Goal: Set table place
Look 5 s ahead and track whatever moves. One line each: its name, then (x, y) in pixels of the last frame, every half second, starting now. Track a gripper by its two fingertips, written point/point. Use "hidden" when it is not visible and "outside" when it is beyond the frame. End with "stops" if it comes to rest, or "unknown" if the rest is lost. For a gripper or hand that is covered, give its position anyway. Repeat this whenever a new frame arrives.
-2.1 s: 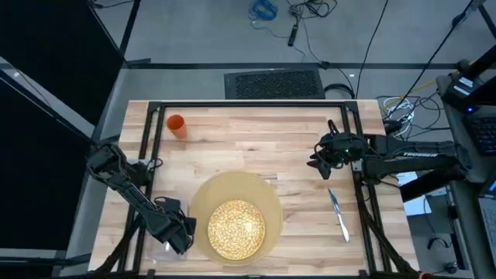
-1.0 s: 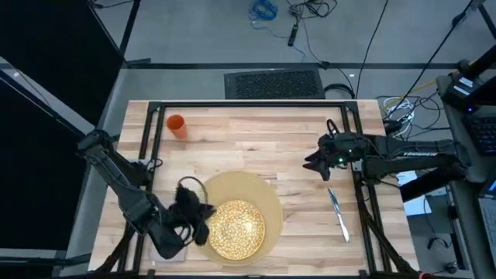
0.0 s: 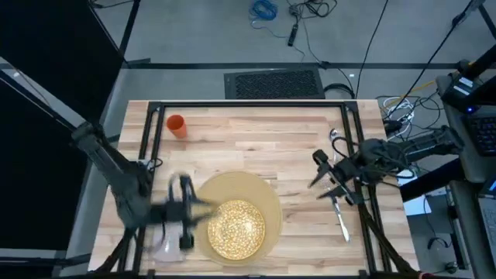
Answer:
left gripper: (216, 215)/(216, 203) (198, 124)/(196, 117) (204, 117)/(204, 112) (210, 111)/(212, 108) (214, 114)/(214, 111) (216, 121)/(216, 117) (219, 126)/(217, 121) (219, 126)/(217, 121) (219, 129)/(218, 124) (220, 133)/(218, 128) (220, 133)/(219, 129)
right gripper: (316, 198)/(308, 188) (287, 138)/(287, 127) (301, 133)/(299, 121) (316, 129)/(312, 114) (322, 149)/(316, 136) (327, 175)/(317, 164) (335, 202)/(322, 193) (345, 217)/(330, 214) (345, 218)/(330, 219) (346, 218)/(332, 221) (343, 218)/(335, 220)

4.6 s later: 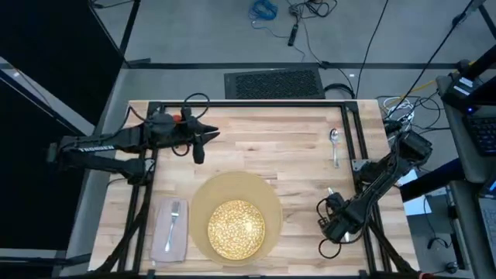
silver table knife: (339, 215) (339, 215) (339, 215) (339, 215) (337, 216) (326, 215) (310, 212) (301, 211) stops
right gripper: (346, 218)/(332, 221) (343, 218)/(336, 220) (342, 219)/(337, 220) (342, 219)/(337, 220) (340, 219)/(335, 221) (330, 219)/(325, 220) (313, 216)/(309, 217) (304, 215)/(299, 216) (302, 216)/(296, 217) (306, 207)/(299, 206) (318, 183)/(311, 180)

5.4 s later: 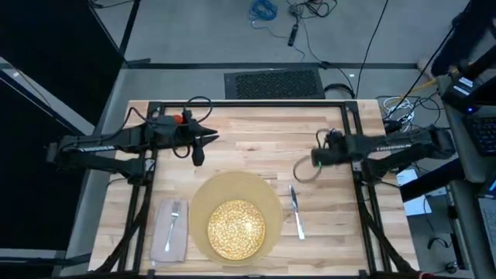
silver spoon: (335, 147) (335, 147) (335, 147) (334, 147) (329, 153) (321, 173) (320, 195) hidden hidden (317, 212) (316, 212)
right gripper: (329, 164)/(320, 159) (338, 146)/(326, 143) (339, 148)/(329, 147) (337, 147)/(330, 148) (331, 153)/(327, 154) (324, 173)/(319, 173) (322, 196)/(318, 197) (322, 208)/(317, 208) (320, 209)/(316, 210) (319, 212)/(315, 213) (319, 213)/(314, 214)

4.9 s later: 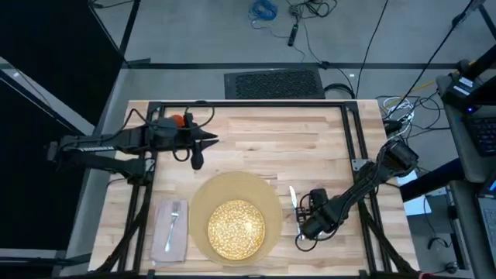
orange plastic cup: (177, 126) (177, 126) (177, 126) (177, 126) (177, 126) (177, 126) (177, 126) (177, 126) (179, 127) (192, 128) (217, 135)
left gripper: (219, 141)/(219, 136) (219, 141)/(219, 136) (219, 141)/(219, 136) (219, 141)/(219, 136) (219, 140)/(217, 136) (195, 128)/(194, 122) (179, 125)/(178, 116) (175, 127)/(173, 117) (177, 128)/(176, 117) (188, 130)/(190, 119) (211, 135)/(217, 126)
right gripper: (319, 213)/(314, 214) (319, 213)/(313, 214) (321, 213)/(312, 214) (318, 205)/(308, 206) (310, 185)/(300, 181) (298, 162)/(290, 155) (293, 154)/(285, 146) (292, 159)/(284, 150) (293, 162)/(285, 154) (292, 162)/(284, 153) (293, 157)/(285, 148)

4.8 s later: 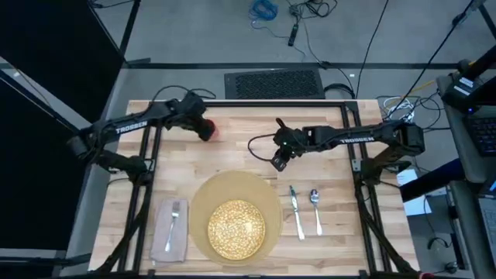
orange plastic cup: (208, 129) (230, 144) (233, 148) (237, 152) (239, 154) stops
left gripper: (203, 131)/(207, 121) (224, 142)/(232, 135) (228, 144)/(237, 138) (231, 147)/(242, 141) (231, 144)/(243, 138) (222, 132)/(233, 126) (211, 126)/(218, 118) (209, 125)/(211, 118) (205, 127)/(206, 120) (203, 125)/(202, 118) (204, 125)/(202, 118)
right gripper: (291, 160)/(283, 151) (297, 152)/(289, 144) (297, 152)/(289, 144) (297, 152)/(289, 144) (295, 151)/(288, 143) (289, 149)/(281, 140) (278, 145)/(270, 137) (265, 140)/(258, 132) (258, 145)/(250, 137) (251, 152)/(244, 144) (249, 154)/(243, 149)

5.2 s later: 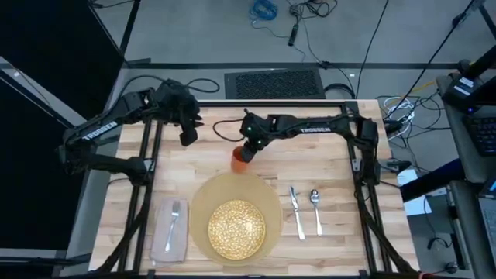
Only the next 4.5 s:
orange plastic cup: (240, 159) (256, 162) (272, 165) (285, 168) stops
right gripper: (249, 154)/(243, 150) (264, 157)/(259, 153) (280, 159)/(274, 156) (292, 162)/(286, 158) (290, 164)/(284, 160) (290, 164)/(282, 160) (293, 163)/(282, 157) (303, 162)/(292, 155) (303, 170)/(299, 161) (299, 178)/(299, 168)

